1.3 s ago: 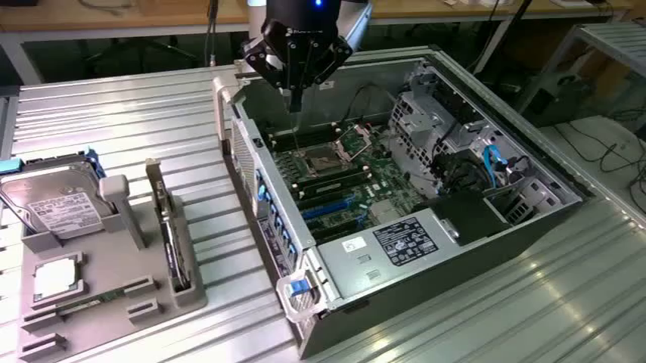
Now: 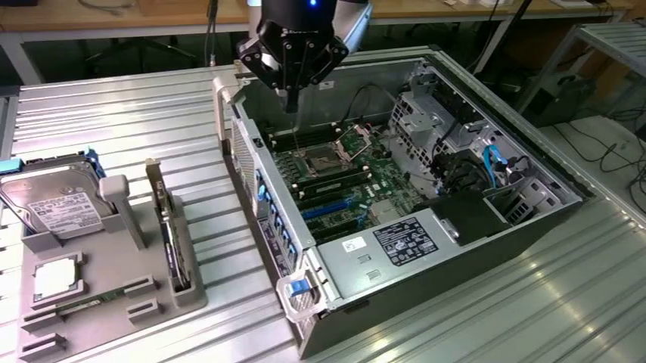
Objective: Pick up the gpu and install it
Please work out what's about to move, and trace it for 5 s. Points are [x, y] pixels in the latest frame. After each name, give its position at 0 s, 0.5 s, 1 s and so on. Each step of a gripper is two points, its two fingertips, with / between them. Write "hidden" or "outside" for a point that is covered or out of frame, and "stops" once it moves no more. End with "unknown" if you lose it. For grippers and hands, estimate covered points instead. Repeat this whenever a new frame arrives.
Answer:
gripper: [290, 108]/[290, 108] [289, 108]/[288, 108] [287, 108]/[286, 108] [285, 109]/[285, 109] [283, 109]/[283, 109] [282, 109]/[281, 109] [280, 109]/[280, 109] [279, 110]/[278, 110] stops

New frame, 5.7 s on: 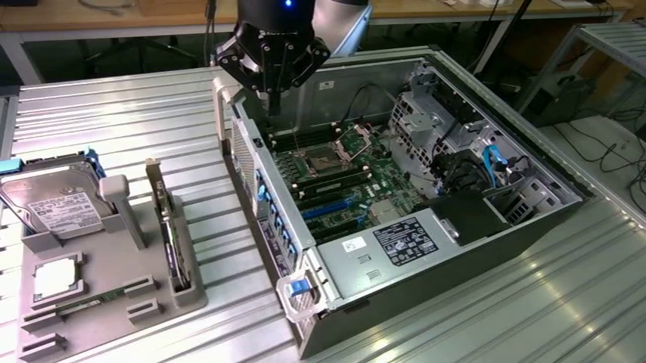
gripper: [273, 111]/[272, 111] [272, 111]/[271, 111] [270, 111]/[270, 111] [269, 111]/[268, 111] [263, 112]/[262, 112] [256, 114]/[255, 114] [253, 114]/[252, 114] [250, 115]/[250, 115] [247, 115]/[247, 115] [244, 116]/[243, 116] [240, 117]/[239, 117]

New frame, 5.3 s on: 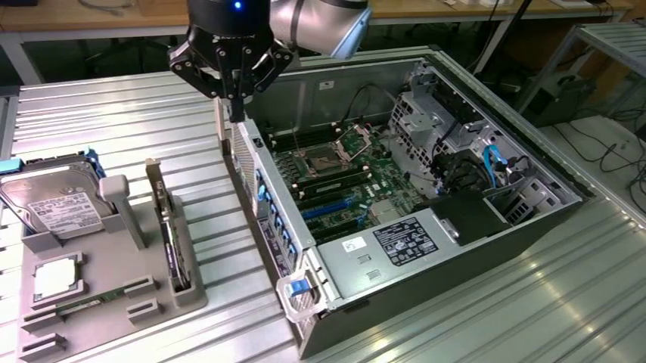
gripper: [237, 117]/[237, 117] [233, 118]/[233, 118] [230, 118]/[229, 118] [226, 119]/[226, 119] [223, 120]/[222, 120] [219, 120]/[218, 120] [215, 121]/[214, 121] [211, 122]/[211, 122] [208, 122]/[207, 122] [203, 123]/[202, 123] [199, 124]/[199, 124]

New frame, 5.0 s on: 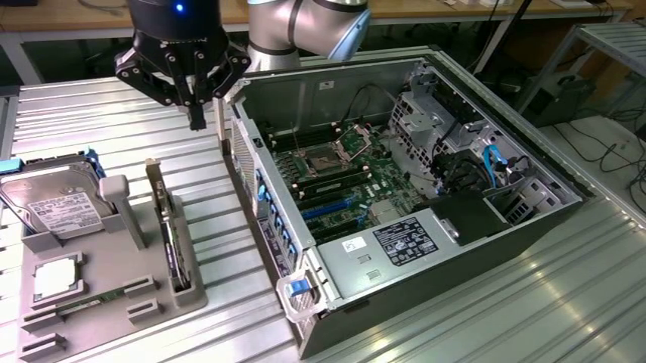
gripper: [199, 124]/[199, 124] [194, 125]/[193, 125] [188, 127]/[187, 127] [183, 130]/[182, 130] [179, 132]/[179, 132] [177, 134]/[176, 134] [174, 137]/[173, 137] [169, 141]/[168, 141] [166, 145]/[166, 145] [163, 150]/[163, 150] [160, 154]/[159, 154]

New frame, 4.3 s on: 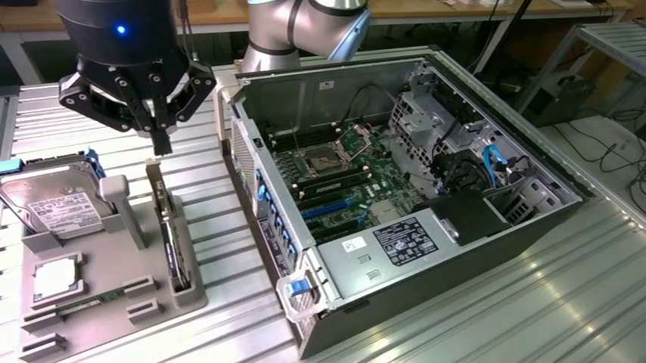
gripper: [164, 148]/[164, 148] [161, 152]/[161, 152] [157, 156]/[156, 156] [152, 157]/[151, 157] [147, 157]/[147, 157] [141, 158]/[140, 158] [140, 158]/[140, 159] [140, 158]/[140, 159] [141, 158]/[139, 159] [150, 157]/[130, 161] [161, 153]/[117, 162]

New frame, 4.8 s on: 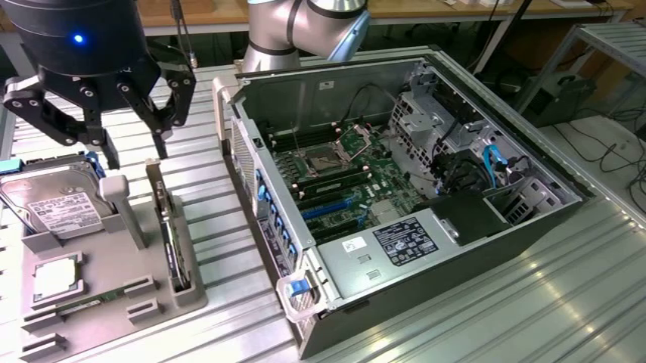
gripper: [158, 154]/[121, 162] [165, 151]/[112, 162] [165, 152]/[112, 163] [166, 155]/[113, 165] [167, 160]/[116, 171] [168, 164]/[118, 175] [169, 169]/[120, 179] [171, 174]/[122, 185] [172, 185]/[124, 196] [174, 193]/[126, 205] [175, 197]/[127, 210]

